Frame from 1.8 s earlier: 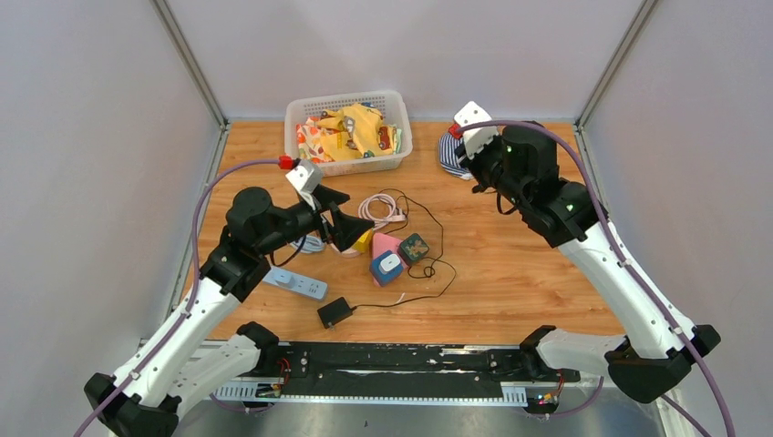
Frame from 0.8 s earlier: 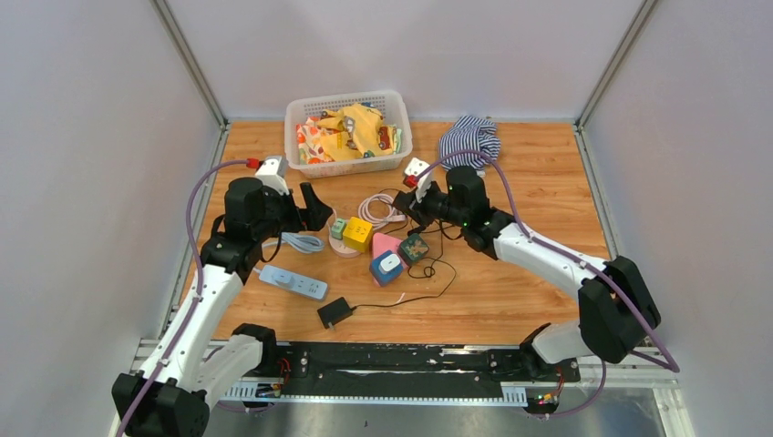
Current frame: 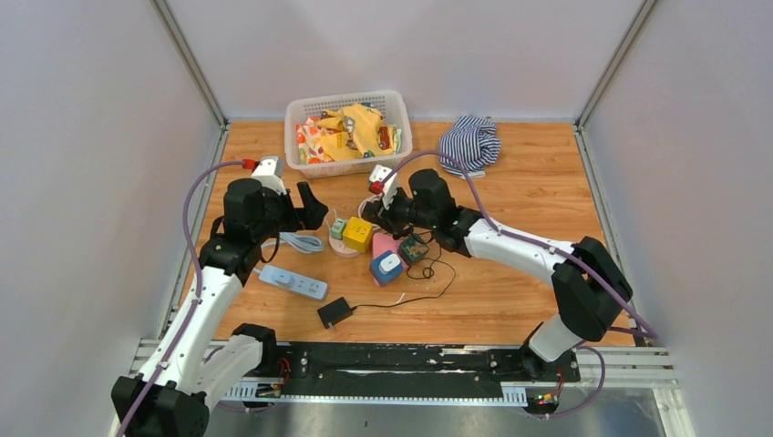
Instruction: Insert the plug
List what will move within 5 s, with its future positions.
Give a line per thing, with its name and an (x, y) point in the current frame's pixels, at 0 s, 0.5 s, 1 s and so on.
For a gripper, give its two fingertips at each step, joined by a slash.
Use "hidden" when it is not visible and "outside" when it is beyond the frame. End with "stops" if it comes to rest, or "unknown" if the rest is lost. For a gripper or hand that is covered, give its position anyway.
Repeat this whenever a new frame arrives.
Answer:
small black plug: (370, 211) (370, 212) (370, 212) (370, 212) (366, 218) (362, 224) (359, 225) (359, 222) stops
robot's left gripper: (294, 207)/(326, 207) (301, 208)/(332, 208) (312, 214)/(339, 212) (320, 216)/(343, 212) (327, 220)/(346, 216) (333, 224)/(350, 220) (336, 225)/(353, 221) (340, 227)/(355, 223) (337, 212)/(353, 214) (342, 205)/(357, 221) (346, 210)/(359, 235)
robot's right gripper: (368, 217)/(372, 209) (370, 219)/(369, 210) (373, 213)/(369, 205) (371, 218)/(366, 211) (363, 227)/(358, 220) (364, 230)/(358, 224) (361, 230)/(355, 224) (361, 229)/(354, 223) (360, 219)/(354, 212) stops

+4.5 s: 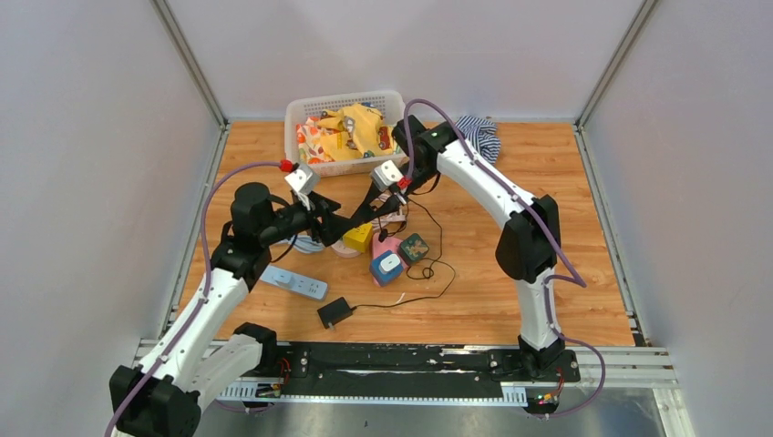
small black plug: (359, 217) (359, 218) (360, 220) (361, 219) (360, 212) (351, 210) (351, 209) (349, 208) (342, 206) stops
robot's left gripper: (342, 206)/(357, 222) (346, 211)/(359, 235) (355, 215)/(364, 236) (361, 215)/(366, 228) (356, 211)/(361, 220) (347, 210)/(353, 218) (346, 210)/(352, 218) (343, 210)/(349, 218) (336, 208)/(344, 216) stops
robot's right gripper: (364, 221)/(358, 213) (362, 223)/(356, 215) (363, 225)/(357, 217) (363, 224)/(357, 216) (378, 237)/(355, 202) (379, 215)/(359, 180) (383, 223)/(364, 193) (373, 167)/(391, 150) (380, 158)/(391, 161) (346, 187)/(354, 186) (338, 198)/(346, 197)

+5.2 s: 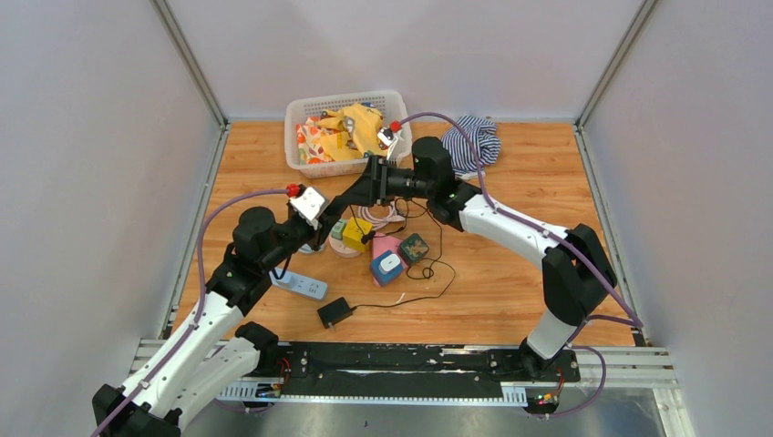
small black plug: (338, 204) (338, 205) (337, 204) (336, 203) (334, 202) (347, 187) (383, 148) (389, 169) (370, 200) (361, 217) (359, 220)
robot's left gripper: (333, 207)/(340, 214) (333, 208)/(341, 214) (333, 207)/(341, 214) (332, 207)/(339, 213) (329, 207)/(337, 213) (319, 197)/(349, 222) (311, 191)/(345, 208) (284, 205)/(319, 201) (300, 217)/(330, 213) stops
robot's right gripper: (338, 200)/(347, 199) (340, 205)/(352, 202) (340, 204)/(349, 203) (336, 205)/(343, 204) (333, 204)/(340, 204) (335, 198)/(342, 198) (378, 155)/(387, 152) (388, 177)/(396, 170) (368, 204)/(375, 196) (360, 222)/(365, 212) (360, 226)/(366, 217)

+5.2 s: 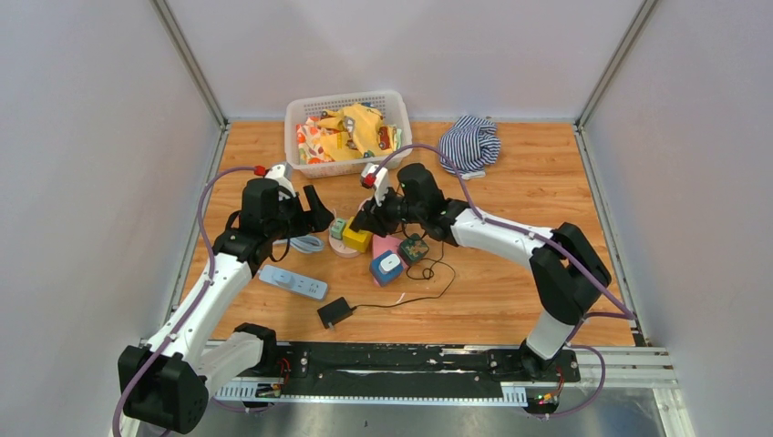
robot's left gripper: (305, 220)/(332, 215) (306, 219)/(332, 214) (306, 219)/(333, 214) (307, 219)/(334, 214) (311, 217)/(335, 213) (323, 215)/(343, 212) (336, 217)/(350, 215) (345, 218)/(354, 215) (349, 216)/(357, 214) stops

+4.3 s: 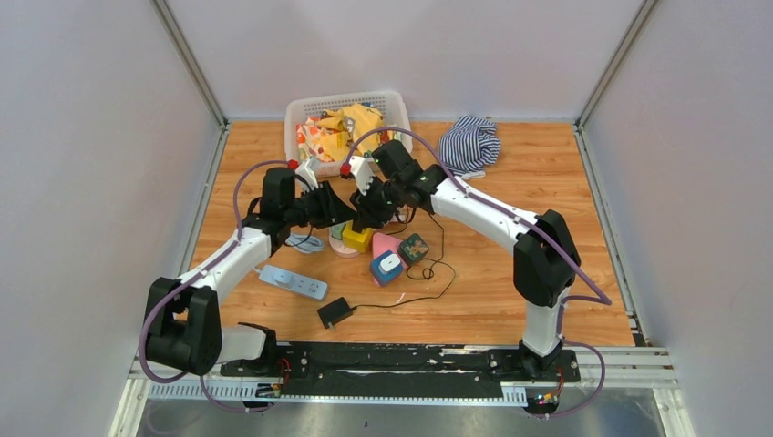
black power adapter with cord: (335, 313) (335, 313) (335, 313) (335, 313) (335, 313) (335, 313) (335, 313) (335, 313) (335, 313) (339, 309) (349, 298)
robot's left gripper: (351, 216)/(357, 214) (349, 211)/(352, 210) (349, 213)/(351, 213) (351, 214)/(352, 214) (346, 214)/(350, 213) (331, 209)/(342, 208) (297, 215)/(329, 209) (290, 225)/(321, 215) (296, 229)/(324, 220) (301, 233)/(327, 224) (320, 232)/(338, 228)
robot's right gripper: (361, 225)/(365, 216) (358, 225)/(363, 215) (357, 228)/(362, 218) (356, 231)/(361, 221) (358, 228)/(365, 217) (355, 225)/(365, 209) (351, 273)/(352, 249) (340, 318)/(333, 294) (342, 323)/(333, 303) (340, 319)/(334, 304) (341, 293)/(338, 276)

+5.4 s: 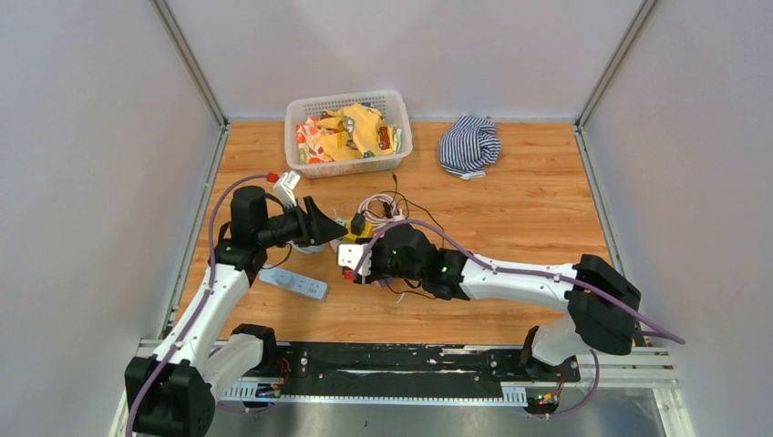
black power adapter with cord: hidden (354, 257) (356, 262) (356, 267) (358, 247) (362, 209) (355, 188) (341, 185) (335, 190) (337, 201) (341, 205)
robot's left gripper: (336, 231)/(347, 229) (349, 245)/(359, 246) (354, 255)/(361, 256) (359, 263)/(364, 264) (362, 240)/(367, 242) (365, 193)/(371, 196) (347, 174)/(354, 178) (336, 170)/(344, 173) (323, 188)/(333, 191) (329, 191)/(338, 192) (331, 192)/(340, 192)
robot's right gripper: (355, 262)/(356, 245) (358, 259)/(358, 240) (363, 270)/(360, 253) (365, 276)/(361, 258) (373, 269)/(376, 237) (391, 250)/(404, 223) (430, 219)/(451, 203) (408, 215)/(426, 193) (383, 213)/(399, 191) (339, 218)/(361, 196) (324, 216)/(349, 198)

